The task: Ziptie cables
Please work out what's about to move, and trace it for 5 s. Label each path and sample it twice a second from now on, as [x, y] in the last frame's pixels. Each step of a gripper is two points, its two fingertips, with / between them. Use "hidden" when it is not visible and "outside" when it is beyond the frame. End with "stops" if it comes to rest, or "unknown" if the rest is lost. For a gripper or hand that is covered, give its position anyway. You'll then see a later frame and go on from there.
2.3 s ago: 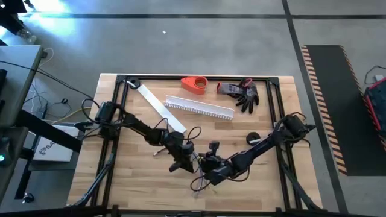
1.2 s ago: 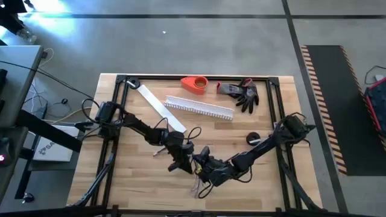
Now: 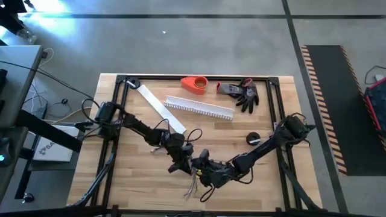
grey cable bundle: [188, 159] [188, 159] [188, 159] [188, 159] [188, 159] [188, 159] [188, 159] [188, 159] [188, 158] [186, 150] [185, 148]
black zip tie: [192, 165] [193, 164] [194, 164] [194, 163] [195, 163] [195, 164] [195, 164] [194, 164] [194, 163] [197, 153] [199, 150]
left gripper: [192, 174]/[191, 175] [193, 173]/[191, 174] [193, 172]/[192, 173] [194, 169]/[192, 171] [191, 169]/[188, 173] [193, 165]/[190, 170] [195, 163]/[194, 170] [197, 165]/[195, 169] [197, 164]/[196, 166] [198, 148]/[197, 149] [198, 146]/[197, 148]
right gripper: [189, 160]/[190, 163] [192, 159]/[192, 162] [195, 158]/[195, 161] [194, 159]/[194, 161] [196, 158]/[196, 160] [197, 157]/[197, 159] [197, 157]/[197, 159] [195, 157]/[195, 160] [195, 158]/[194, 161] [206, 159]/[206, 166] [204, 155]/[202, 162]

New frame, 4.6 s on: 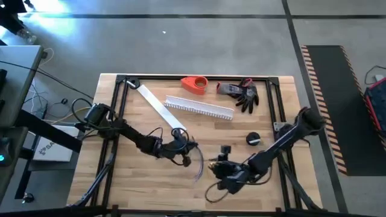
grey cable bundle: [185, 148] [185, 148] [186, 149] [188, 151] [189, 152] [189, 152] [189, 152] [189, 152] [191, 155] [193, 157] [194, 159]
left gripper: [198, 143]/[197, 145] [198, 147]/[197, 149] [198, 152]/[197, 154] [201, 150]/[201, 152] [204, 149]/[203, 151] [205, 150]/[204, 152] [206, 150]/[205, 152] [206, 151]/[205, 153] [203, 150]/[204, 154] [200, 149]/[202, 154] [199, 149]/[202, 155]
right gripper: [208, 160]/[209, 167] [203, 154]/[200, 161] [203, 152]/[198, 158] [210, 153]/[205, 159] [212, 152]/[208, 159] [207, 150]/[205, 156] [205, 150]/[204, 155] stops

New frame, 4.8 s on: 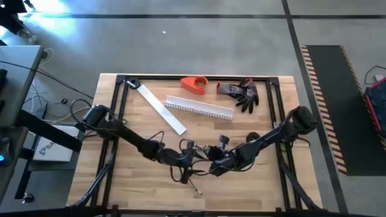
black zip tie: [202, 151] [202, 152] [202, 153] [203, 153] [203, 153] [203, 154] [203, 155] [203, 155] [209, 159] [210, 161] [212, 163]
left gripper: [198, 148]/[201, 155] [199, 149]/[202, 156] [200, 150]/[203, 157] [201, 151]/[204, 158] [201, 151]/[204, 158] [202, 153]/[204, 159] [204, 154]/[204, 159] [205, 156]/[204, 158] stops
right gripper: [204, 149]/[203, 151] [204, 150]/[203, 152] [203, 151]/[203, 153] [203, 153]/[203, 154] [203, 153]/[203, 154] [203, 153]/[203, 154] [203, 153]/[202, 155] [203, 153]/[202, 156] [215, 162]/[212, 168] [209, 160]/[207, 164] [207, 160]/[206, 162]

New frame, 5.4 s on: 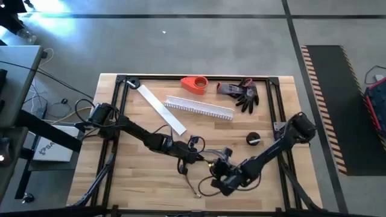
right gripper: [209, 162]/[208, 164] [228, 176]/[227, 178] [249, 189]/[247, 191] [213, 181]/[212, 189] [206, 160]/[204, 166] [214, 165]/[212, 169] [222, 169]/[220, 172] [227, 171]/[225, 173] [217, 165]/[215, 167] [207, 158]/[206, 160] [201, 155]/[200, 157]

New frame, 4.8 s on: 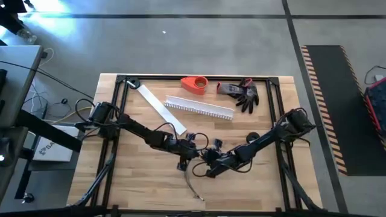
black zip tie: [213, 162] [213, 164] [213, 166] [215, 164] [213, 165] [213, 166] [213, 167] [213, 168] [214, 170] [217, 172] [210, 181]
left gripper: [200, 154]/[198, 156] [200, 156]/[199, 157] [198, 156]/[197, 158] [198, 156]/[197, 158] [198, 156]/[197, 158] [198, 156]/[197, 158] [198, 157]/[197, 159] [198, 157]/[195, 160] [195, 160]/[190, 167] [193, 162]/[189, 169] [195, 160]/[193, 166]
right gripper: [201, 154]/[200, 157] [204, 157]/[202, 159] [213, 165]/[212, 167] [216, 162]/[214, 167] [200, 155]/[198, 161] [198, 157]/[197, 160] [209, 164]/[207, 167] [214, 168]/[213, 170] [210, 163]/[209, 168] [201, 154]/[200, 163] [198, 157]/[197, 162]

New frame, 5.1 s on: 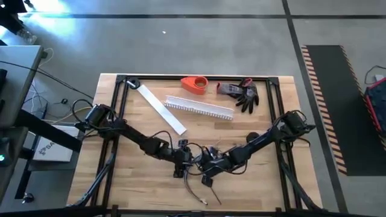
black zip tie: [208, 183] [209, 183] [213, 181] [211, 176] [208, 170] [206, 167] stops

